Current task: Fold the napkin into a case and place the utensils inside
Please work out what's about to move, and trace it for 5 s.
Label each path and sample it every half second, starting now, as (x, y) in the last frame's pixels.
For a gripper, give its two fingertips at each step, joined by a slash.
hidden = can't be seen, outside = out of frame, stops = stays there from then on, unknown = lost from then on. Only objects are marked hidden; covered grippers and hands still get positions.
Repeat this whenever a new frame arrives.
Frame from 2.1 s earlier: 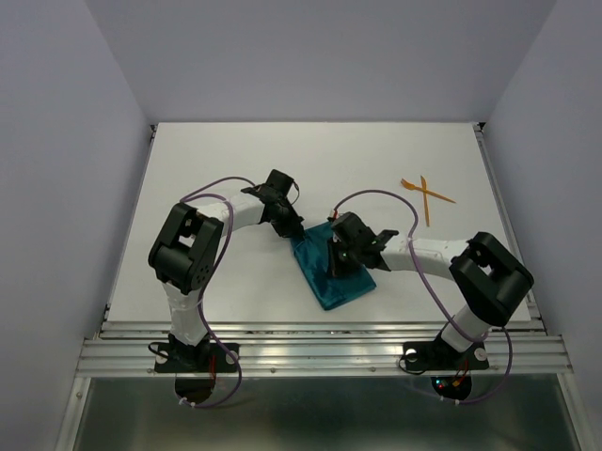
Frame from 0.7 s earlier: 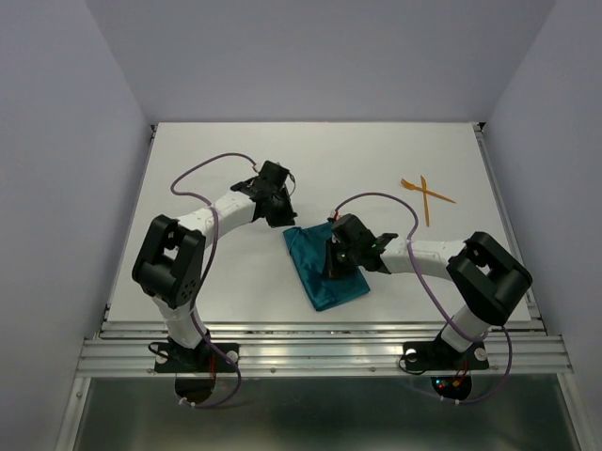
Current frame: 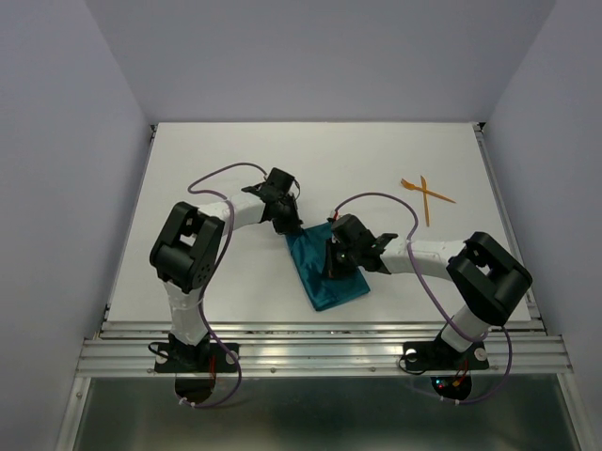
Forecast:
robot's right gripper: (323, 274)/(323, 274) (324, 273)/(327, 273) (306, 271)/(308, 270) (306, 273)/(308, 273) (302, 295)/(304, 294) (301, 302)/(303, 301) (304, 295)/(306, 295) (345, 249)/(349, 249) (353, 244)/(362, 245) (337, 231)/(352, 231) (337, 230)/(337, 230)

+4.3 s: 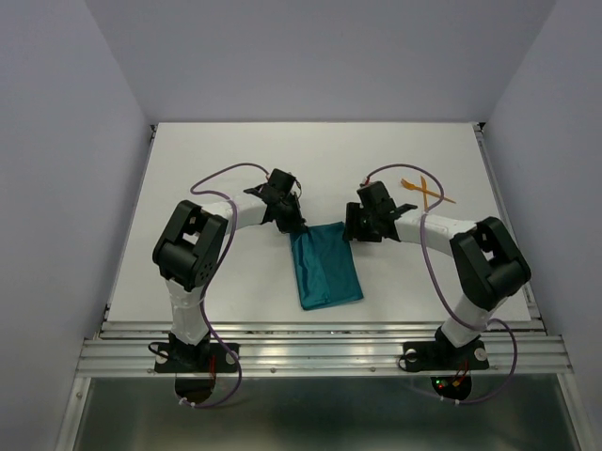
teal napkin: (326, 266) (326, 267) (326, 269) (325, 270) (319, 270) (314, 268) (308, 264) (308, 264) (309, 264) (313, 266) (315, 267)
robot's left gripper: (304, 230)/(304, 230) (304, 230)/(304, 230) (304, 230)/(304, 230) (305, 230)/(305, 230) (305, 230)/(305, 230) (304, 230)/(304, 230) (297, 229)/(299, 228) (283, 223)/(283, 223) (281, 232)/(281, 232) (286, 234)/(286, 234) (292, 237)/(292, 237)
robot's right gripper: (344, 235)/(361, 236) (335, 229)/(341, 229) (337, 228)/(337, 228) (315, 227)/(315, 227) (307, 234)/(307, 234) (306, 234)/(306, 234) (302, 232)/(302, 232) (302, 231)/(302, 231) (303, 231)/(303, 231) (309, 233)/(309, 233) (310, 232)/(310, 232)

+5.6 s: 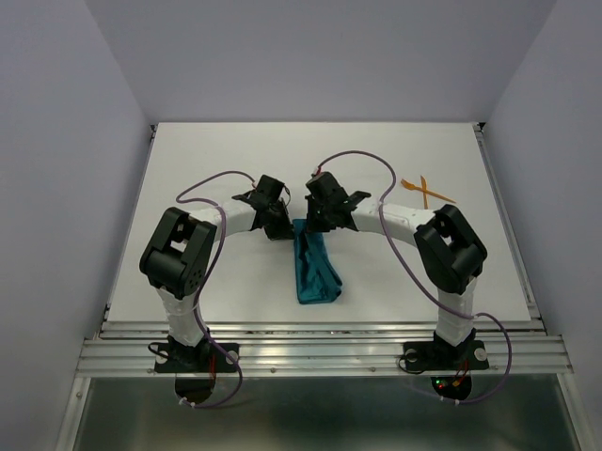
teal napkin: (316, 264) (316, 259) (315, 255) (315, 255) (315, 255) (314, 255) (311, 255) (309, 254) (310, 255) stops
robot's left gripper: (293, 236)/(293, 236) (293, 236)/(293, 236) (290, 235)/(290, 235) (285, 213)/(285, 213) (287, 218)/(287, 218) (290, 220)/(290, 220) (291, 219)/(291, 219) (291, 219)/(291, 219) (289, 220)/(289, 220) stops
robot's right gripper: (307, 227)/(307, 227) (299, 219)/(299, 219) (300, 226)/(300, 226) (299, 226)/(299, 226) (299, 226)/(299, 226) (299, 225)/(299, 225) (297, 221)/(297, 221) (295, 220)/(295, 220) (294, 223)/(294, 223) (291, 229)/(292, 229) (291, 224)/(301, 223)

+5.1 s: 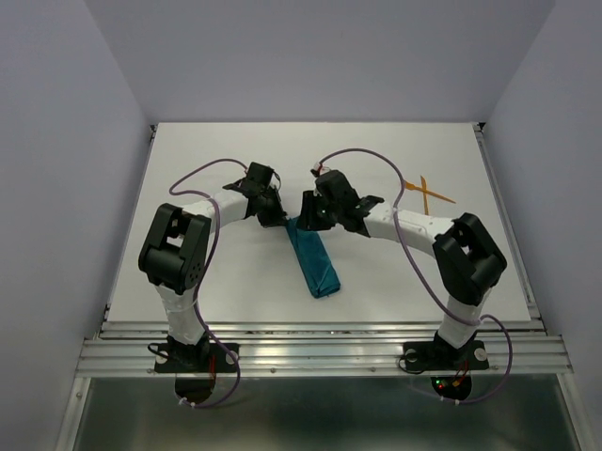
robot's left gripper: (287, 223)/(287, 223) (281, 221)/(281, 221) (287, 219)/(287, 219) (293, 225)/(293, 225) (292, 225)/(292, 225) (285, 222)/(285, 222) (238, 206)/(245, 202) (224, 221)/(233, 216) (227, 222)/(236, 216) (231, 224)/(242, 218) (247, 220)/(259, 215)
robot's right gripper: (296, 226)/(303, 225) (310, 258)/(311, 258) (316, 275)/(317, 275) (320, 283)/(321, 283) (326, 285)/(326, 285) (343, 273)/(349, 271) (295, 232)/(305, 228) (279, 228)/(289, 222) (282, 233)/(290, 228) (287, 232)/(287, 232) (282, 236)/(282, 236)

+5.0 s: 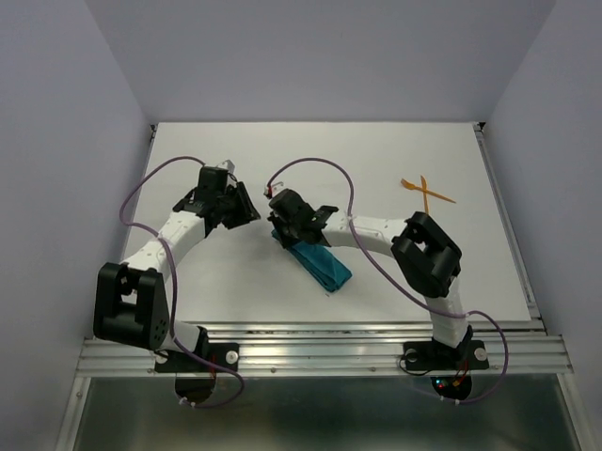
teal napkin: (313, 257) (318, 256) (322, 257) (323, 257) (325, 257) (327, 257) (330, 259) stops
robot's left gripper: (247, 220)/(259, 215) (251, 219)/(262, 215) (280, 234)/(285, 233) (289, 231)/(289, 231) (294, 229)/(294, 229) (294, 229)/(294, 229) (298, 232)/(298, 232) (302, 236)/(309, 237) stops
robot's right gripper: (282, 236)/(282, 236) (292, 232)/(292, 232) (293, 235)/(293, 235) (295, 232)/(295, 232) (300, 231)/(300, 231) (308, 229)/(308, 229) (316, 232)/(316, 232) stops

